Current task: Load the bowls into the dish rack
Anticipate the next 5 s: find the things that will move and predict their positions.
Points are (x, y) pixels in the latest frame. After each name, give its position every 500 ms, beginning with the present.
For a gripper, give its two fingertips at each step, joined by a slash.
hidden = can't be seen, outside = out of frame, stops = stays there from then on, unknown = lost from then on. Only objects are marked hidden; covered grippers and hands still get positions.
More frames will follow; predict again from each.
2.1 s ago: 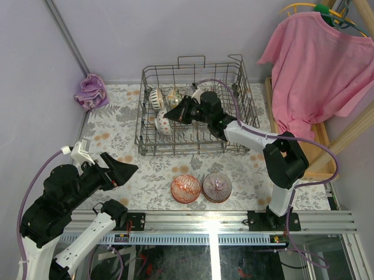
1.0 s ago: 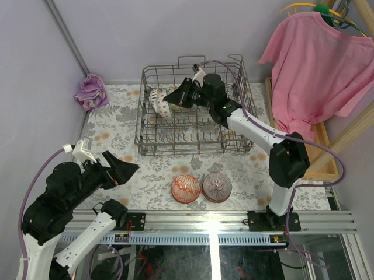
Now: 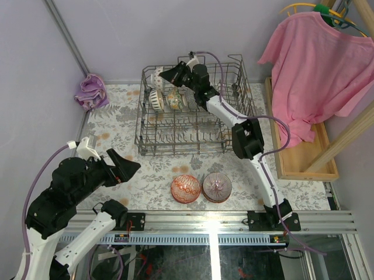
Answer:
white bowl with red diamonds: (157, 78) (165, 75) (176, 56) (194, 80) (210, 92) (218, 87) (219, 85) (218, 87) (214, 92) (209, 96) (204, 102)
wire dish rack: (196, 108) (196, 108) (196, 108) (196, 108) (196, 108) (196, 108) (196, 110) (195, 114) (192, 118) stops
white bowl with dark stripes: (156, 99) (156, 99) (156, 99) (156, 99) (156, 99) (156, 99) (156, 101) (153, 106) (152, 109) stops
yellow and green floral bowl: (174, 99) (174, 99) (174, 99) (174, 99) (174, 99) (174, 99) (174, 100) (172, 106) (170, 109) stops
grey dotted bowl: (191, 99) (191, 99) (191, 99) (191, 99) (191, 99) (191, 99) (190, 100) (188, 104) (187, 108) stops
black-patterned bowl with red rim: hidden hidden (209, 99) (209, 99) (209, 99) (209, 99) (209, 100) (207, 103) (206, 108) (206, 111) (206, 111)
robot's left gripper: (123, 167)/(139, 164) (126, 169)/(142, 165) (140, 161)/(156, 154) (150, 142)/(167, 130) (158, 141)/(171, 126) (164, 140)/(174, 129) (162, 143)/(170, 136) (160, 150)/(166, 144) (154, 154)/(161, 148) (153, 139)/(165, 129) (148, 121)/(162, 105)
robot's right gripper: (160, 73)/(160, 73) (168, 69)/(168, 69) (180, 50)/(181, 50) (195, 81)/(195, 81) (214, 80)/(215, 81) (222, 80)/(223, 80) (220, 77)/(220, 77) (220, 78)/(220, 78) (214, 82)/(215, 82) (208, 85)/(208, 85) (200, 95)/(200, 95)

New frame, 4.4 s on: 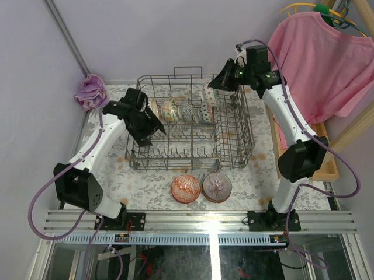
white bowl with red diamonds: (209, 95) (205, 101) (200, 107) (206, 100) (212, 95) (205, 88) (187, 77) (172, 75) (165, 77) (171, 90) (169, 81)
robot's left gripper: (152, 144)/(164, 134) (149, 122)/(163, 107) (144, 121)/(158, 104) (141, 120)/(155, 103) (140, 119)/(154, 103) (139, 119)/(153, 103) (138, 118)/(152, 101) (137, 118)/(150, 101) (135, 120)/(148, 103) (135, 122)/(148, 105) (134, 123)/(147, 106)
robot's right gripper: (209, 85)/(209, 85) (200, 93)/(200, 94) (200, 96)/(200, 96) (204, 84)/(204, 84) (205, 83)/(206, 83) (209, 81)/(210, 81) (187, 68)/(188, 69) (168, 67)/(168, 67) (169, 69)/(169, 69) (172, 84)/(172, 84) (172, 82)/(172, 82)

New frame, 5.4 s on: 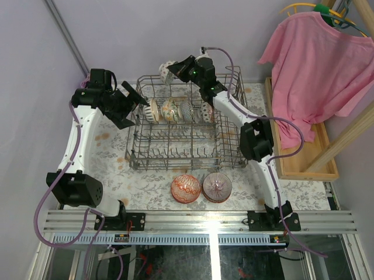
white bowl with red diamonds: (168, 72) (196, 67) (211, 74) (206, 84) (194, 90) (182, 95) (188, 103) (191, 103) (192, 104) (196, 132) hidden
robot's left gripper: (134, 123)/(147, 106) (151, 105)/(165, 89) (171, 98)/(183, 83) (172, 103)/(182, 88) (175, 107)/(186, 95) (167, 113)/(175, 104) (168, 112)/(171, 103) (176, 105)/(167, 97) (173, 108)/(162, 101) (150, 118)/(157, 111) (141, 136)/(154, 130)
robot's right gripper: (169, 65)/(169, 66) (200, 58)/(201, 58) (211, 70)/(211, 70) (206, 79)/(206, 79) (196, 89)/(196, 89) (187, 94)/(187, 94) (201, 101)/(201, 101) (204, 100)/(203, 100) (207, 99)/(206, 99) (210, 122)/(210, 122) (177, 186)/(177, 186)

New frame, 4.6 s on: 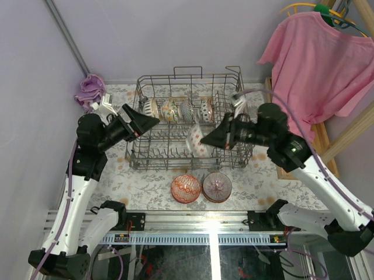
white bowl with red diamonds: (198, 142) hidden hidden hidden (207, 115) (213, 109) (219, 105) (222, 98) (221, 84) (219, 79) (223, 85)
robot's left gripper: (148, 126)/(158, 119) (139, 137)/(152, 131) (135, 140)/(150, 134) (135, 140)/(149, 135) (135, 141)/(149, 135) (134, 141)/(149, 136) (135, 141)/(149, 136) (138, 142)/(152, 137) (143, 140)/(156, 138) (146, 141)/(158, 140) (146, 142)/(158, 140)
robot's right gripper: (201, 140)/(201, 140) (173, 189)/(174, 188) (176, 185)/(177, 185) (172, 189)/(172, 188) (179, 144)/(180, 144) (202, 96)/(203, 95) (210, 98)/(210, 98) (216, 96)/(216, 96) (212, 80)/(212, 80) (210, 77)/(210, 77) (216, 83)/(216, 83)

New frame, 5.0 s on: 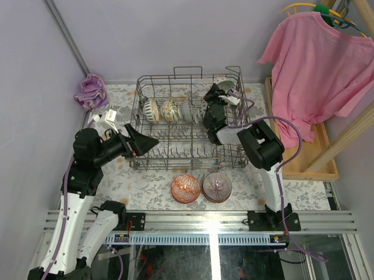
white bowl with red diamonds: (224, 85) (227, 90) (226, 93) (218, 96) (212, 96) (210, 96) stops
robot's left gripper: (146, 142)/(158, 140) (147, 143)/(159, 141) (148, 142)/(160, 140) (148, 142)/(160, 140) (148, 142)/(160, 140) (149, 141)/(160, 138) (162, 133)/(175, 129) (186, 103)/(202, 104) (195, 88)/(211, 91) (201, 89)/(215, 93) (208, 92)/(210, 92)
robot's right gripper: (216, 83)/(217, 84) (219, 90)/(220, 90) (218, 91)/(219, 92) (206, 92)/(215, 97) (201, 88)/(215, 97) (201, 79)/(218, 88) (228, 64)/(243, 78) (243, 93)/(256, 102) (232, 115)/(245, 121) (233, 120)/(246, 125) (228, 125)/(242, 131)

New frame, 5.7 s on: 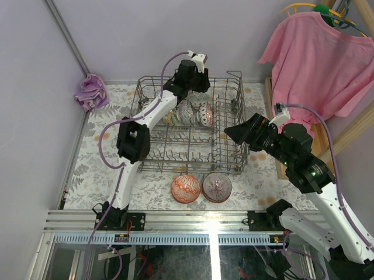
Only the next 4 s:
white bowl with red diamonds: (200, 98) (200, 97) (200, 97) (200, 97) (200, 97) (200, 96) (199, 96) (199, 96) (198, 85)
robot's left gripper: (201, 82)/(206, 82) (187, 89)/(196, 92) (184, 92)/(191, 97) (191, 89)/(197, 95) (192, 96)/(196, 102) (193, 97)/(196, 101) (198, 101)/(198, 102) (199, 101)/(199, 101) (198, 91)/(198, 91)
robot's right gripper: (226, 128)/(238, 134) (223, 131)/(235, 137) (216, 132)/(229, 138) (215, 132)/(228, 138) (214, 133)/(227, 139) (213, 134)/(225, 140) stops

